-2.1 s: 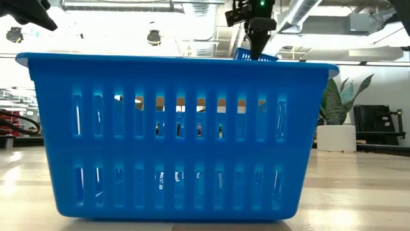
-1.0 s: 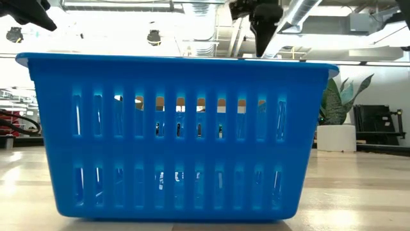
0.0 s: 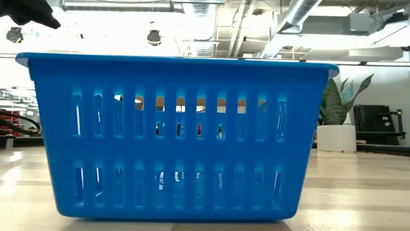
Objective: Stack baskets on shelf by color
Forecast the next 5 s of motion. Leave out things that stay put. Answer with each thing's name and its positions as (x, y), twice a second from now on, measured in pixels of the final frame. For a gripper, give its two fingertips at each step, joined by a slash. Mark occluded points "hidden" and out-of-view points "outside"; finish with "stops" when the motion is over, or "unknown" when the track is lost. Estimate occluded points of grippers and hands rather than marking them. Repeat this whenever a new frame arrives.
blue plastic basket: (177, 136) (181, 138) (186, 87) (192, 35) (223, 7) (235, 15) (242, 32) (250, 49) (251, 55) stops
robot's left gripper: (59, 27)/(51, 15) (56, 25)/(48, 12) (44, 36)/(32, 24) (47, 16)/(35, 0) outside outside outside outside stops
robot's right gripper: outside (245, 15)/(217, 88) (188, 140)/(193, 143) (200, 50)/(200, 50) outside (251, 30)/(251, 30) (252, 50)/(252, 50) (254, 50)/(254, 50) (255, 53)/(255, 53) (252, 51)/(252, 52) (252, 51)/(252, 52)

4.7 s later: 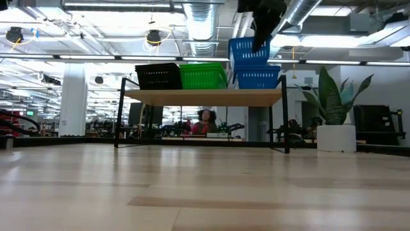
blue plastic basket: (249, 54) (250, 56) (252, 63) (250, 63) (252, 65) (254, 66) (253, 70) (253, 74) stops
robot's left gripper: outside outside outside outside outside outside outside outside outside outside (76, 9)/outside
robot's right gripper: (252, 51)/(252, 51) (253, 54)/(253, 54) (253, 60)/(253, 60) (251, 60)/(251, 60) (251, 60)/(251, 60) (257, 64)/(257, 64) (252, 62)/(252, 63) (252, 61)/(252, 63) (265, 6)/(265, 12) (302, 7)/(301, 15) (307, 43)/(305, 53)

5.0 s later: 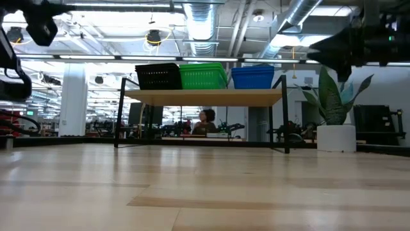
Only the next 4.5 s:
robot's left gripper: (76, 9)/outside (55, 11)/outside (5, 9)/outside outside stops
robot's right gripper: (307, 43)/(305, 53) (309, 51)/(306, 61) (310, 78)/(308, 86) (311, 82)/(309, 90) stops

